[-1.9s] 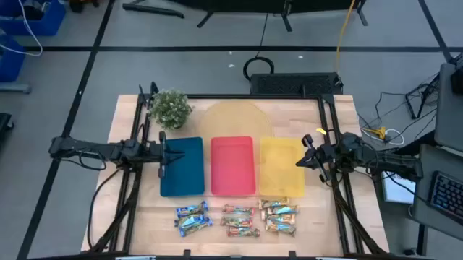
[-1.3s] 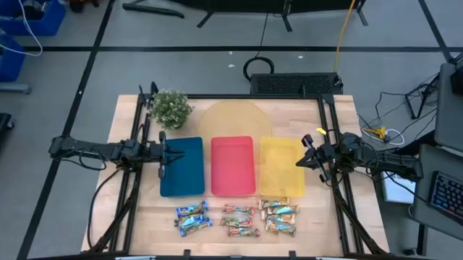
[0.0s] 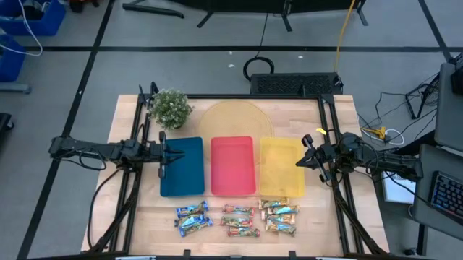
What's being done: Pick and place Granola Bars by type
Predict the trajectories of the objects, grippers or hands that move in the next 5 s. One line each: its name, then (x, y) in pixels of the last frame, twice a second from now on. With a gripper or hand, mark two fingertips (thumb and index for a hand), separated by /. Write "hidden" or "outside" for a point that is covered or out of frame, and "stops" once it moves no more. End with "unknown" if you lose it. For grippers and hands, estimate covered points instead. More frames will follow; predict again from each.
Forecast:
robot's left gripper: (185, 153)/(185, 156) (185, 153)/(185, 156) (185, 153)/(185, 156) (185, 153)/(185, 156) (184, 150)/(184, 153) (182, 140)/(183, 143) (178, 137)/(179, 140) (180, 143)/(180, 146) (181, 147)/(181, 150) stops
robot's right gripper: (295, 166)/(295, 166) (295, 166)/(295, 166) (295, 166)/(295, 166) (295, 166)/(295, 166) (296, 165)/(296, 165) (298, 143)/(298, 143) (277, 151)/(277, 151) (262, 185)/(262, 185) (265, 222)/(265, 217) (280, 236)/(281, 228) (282, 234)/(281, 226)

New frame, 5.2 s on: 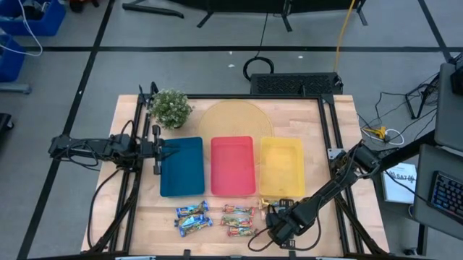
orange granola bar: hidden hidden hidden (205, 164) (198, 166) (188, 169) (186, 171) (184, 174) stops
robot's left gripper: (181, 147)/(181, 150) (180, 146)/(180, 149) (180, 145)/(180, 149) (180, 145)/(180, 148) (178, 134)/(178, 137) stops
robot's right gripper: (282, 233)/(282, 225) (280, 232)/(280, 226) (269, 233)/(269, 231) (225, 185)/(224, 183) (198, 165)/(198, 164) (180, 169)/(179, 167) (183, 170)/(182, 168) (186, 168)/(185, 160) (227, 181)/(226, 173) (259, 223)/(259, 215) (264, 224)/(264, 216)

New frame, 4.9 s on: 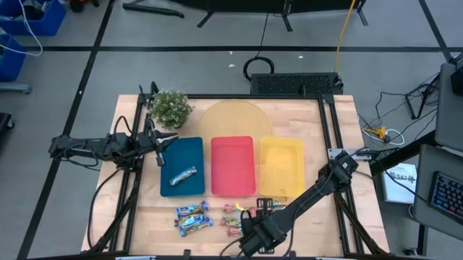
orange granola bar: hidden hidden hidden hidden hidden hidden (196, 169) (190, 164) (187, 161) (186, 161) (181, 165)
orange granola bar: (283, 209) hidden hidden hidden (267, 209) stops
robot's right gripper: (263, 226)/(263, 218) (271, 223)/(272, 211) (277, 222)/(279, 211) (267, 222)/(267, 221) (253, 215)/(253, 214) (221, 192)/(221, 191) (191, 170)/(191, 169) (182, 164)/(182, 163) (181, 161)/(180, 160) (181, 162)/(180, 159) (185, 161)/(184, 156)

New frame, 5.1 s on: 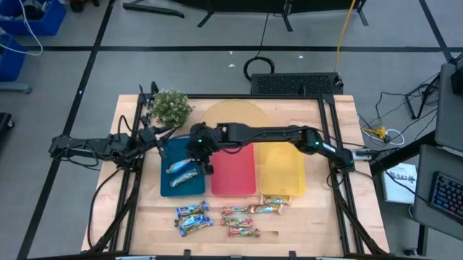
orange granola bar: (267, 209) hidden hidden hidden hidden hidden hidden (204, 181) (192, 173) (186, 165) (185, 170)
robot's right gripper: (189, 162)/(188, 156) (234, 168)/(234, 168) (256, 209)/(256, 207) (268, 219)/(269, 207) (272, 218)/(272, 208) (269, 217)/(269, 215) (242, 211)/(242, 210) (206, 182)/(205, 181) (182, 170)/(182, 169) (184, 167)/(184, 166) (186, 169)/(185, 164)

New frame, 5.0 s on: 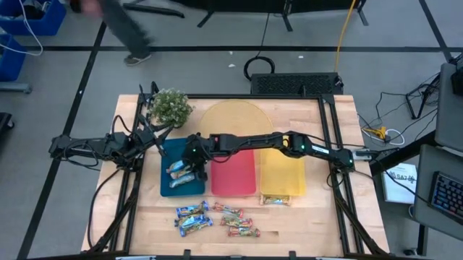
orange granola bar: (276, 200) (276, 200) hidden hidden (276, 200) hidden hidden hidden hidden hidden (198, 178)
passerby's hand: (85, 11)/(92, 16) (12, 19)/(21, 23) (1, 22)/(7, 23) outside outside outside outside outside outside outside outside
robot's right gripper: (186, 169)/(185, 164) (223, 164)/(222, 158) (253, 197)/(253, 191) (267, 212)/(269, 199) (273, 211)/(275, 199) (275, 209)/(277, 197) (272, 228)/(273, 215) (270, 224)/(272, 212) (270, 218)/(270, 215) (254, 216)/(254, 214) (219, 188)/(219, 186)

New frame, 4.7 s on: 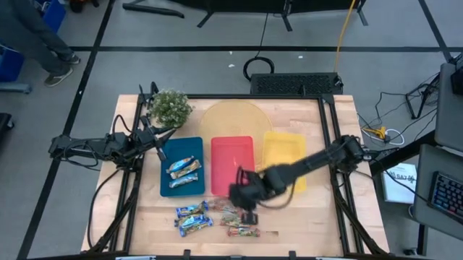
orange granola bar: hidden (198, 178) (193, 171) (188, 164) (185, 161) (182, 162) (182, 162) (182, 162) hidden hidden (182, 162)
robot's left gripper: (175, 127)/(176, 130) (172, 122)/(174, 125) (171, 120)/(173, 123) (171, 121)/(173, 123) (171, 121)/(173, 124) (172, 121)/(173, 124) (172, 121)/(174, 124) (172, 122)/(174, 125) (181, 134)/(182, 137) (202, 153)/(204, 156) (200, 200)/(201, 204)
robot's right gripper: (240, 205)/(240, 203) (202, 183)/(202, 181) (181, 170)/(181, 168) (181, 163)/(181, 162) (182, 167)/(181, 162) (200, 163)/(198, 157) (239, 148)/(238, 147) (270, 152)/(270, 152) (274, 150)/(274, 150) (274, 149)/(274, 149) (276, 160)/(276, 160)

